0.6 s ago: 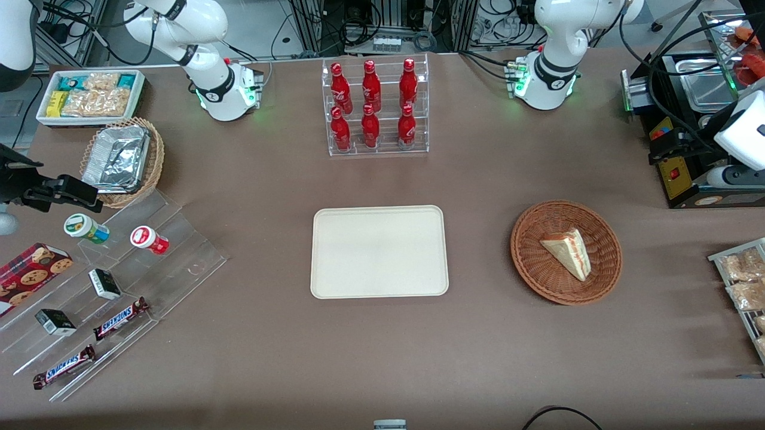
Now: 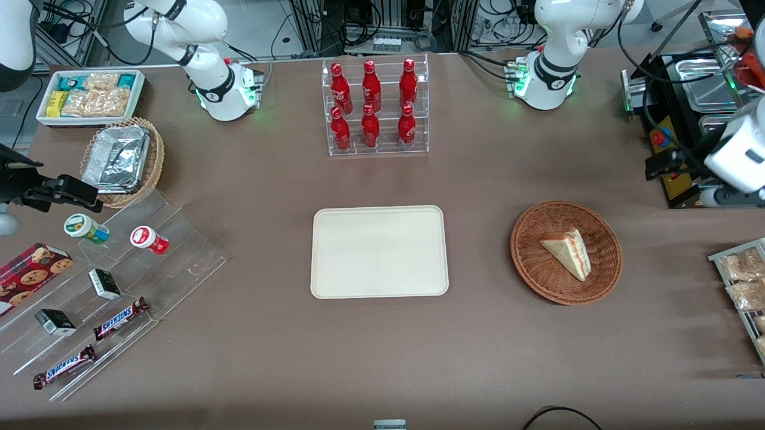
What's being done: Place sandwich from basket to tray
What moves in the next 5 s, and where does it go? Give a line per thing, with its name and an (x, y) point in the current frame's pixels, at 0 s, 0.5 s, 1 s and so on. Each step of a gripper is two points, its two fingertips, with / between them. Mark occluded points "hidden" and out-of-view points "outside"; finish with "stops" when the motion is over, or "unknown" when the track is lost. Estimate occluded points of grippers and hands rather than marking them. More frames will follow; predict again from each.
triangular sandwich: (570, 252) (570, 252) (570, 252) (570, 252) (570, 252) (573, 253) (582, 255) (552, 245) (487, 245) (418, 246) (393, 246)
gripper: (650, 174)/(701, 173) (618, 230)/(655, 212) (579, 244)/(608, 225) (564, 241)/(590, 223) (560, 244)/(586, 227) (563, 247)/(581, 233) (578, 247)/(585, 241) (558, 228)/(564, 225) (475, 220)/(481, 218) (410, 228)/(416, 227) (391, 229)/(396, 229)

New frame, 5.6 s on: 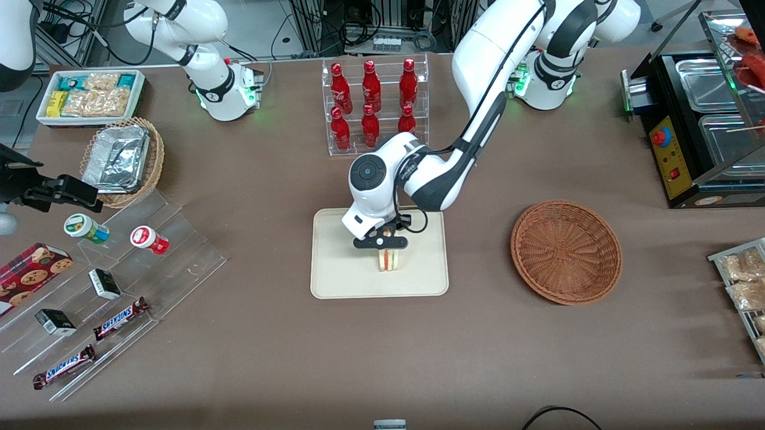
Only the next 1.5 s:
gripper: (387, 231)/(392, 231) (379, 232)/(392, 231) (370, 230)/(405, 227) (445, 223)/(487, 211)

